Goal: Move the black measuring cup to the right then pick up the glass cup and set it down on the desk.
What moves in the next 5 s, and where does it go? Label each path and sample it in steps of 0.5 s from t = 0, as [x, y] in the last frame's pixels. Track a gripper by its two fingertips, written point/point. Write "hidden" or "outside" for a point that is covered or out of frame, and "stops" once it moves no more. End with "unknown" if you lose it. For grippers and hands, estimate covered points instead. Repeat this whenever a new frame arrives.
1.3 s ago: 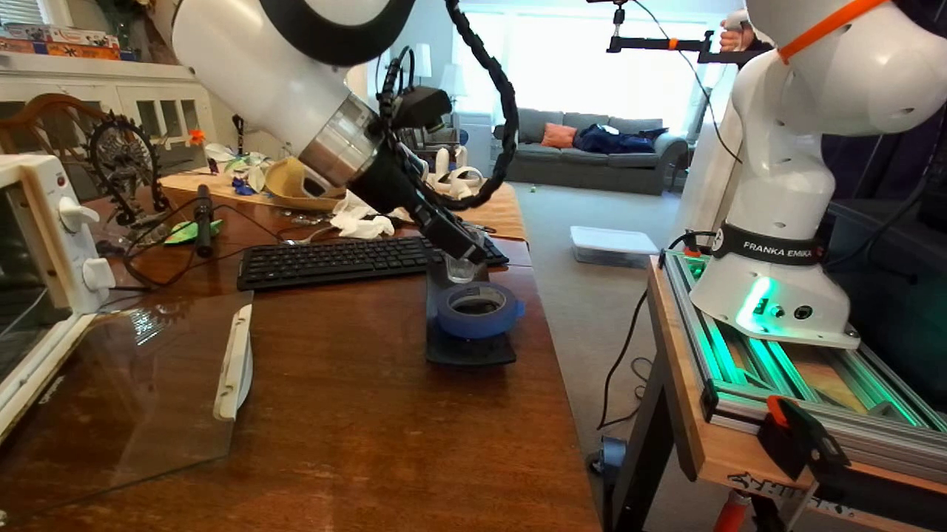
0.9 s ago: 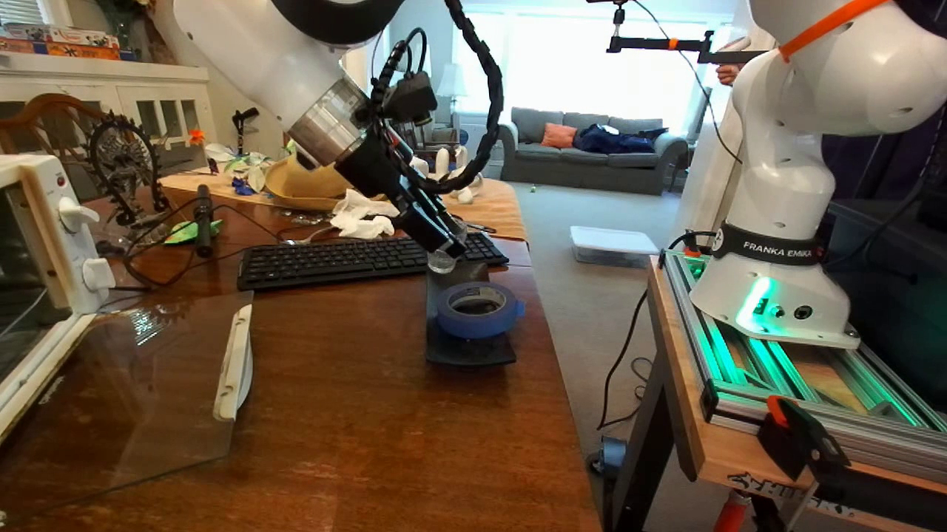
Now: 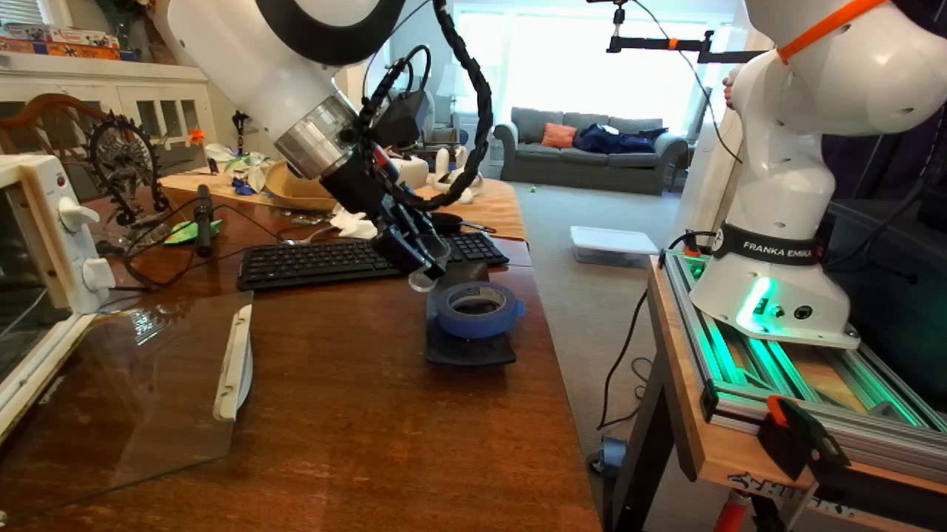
small clear glass cup: [428, 269] [400, 276] [357, 290] [329, 295] [325, 299] [351, 288] [365, 277] [379, 267] [380, 267] [393, 274] [399, 279]
gripper: [441, 254]/[440, 276] [418, 269]/[408, 293] [377, 289]/[361, 310] [345, 299]/[324, 315] [345, 312]/[322, 321] [373, 291]/[353, 296] [397, 275]/[380, 276] [400, 276]/[380, 276] [401, 279]/[374, 275] [413, 287]/[383, 280] [418, 289]/[387, 282]

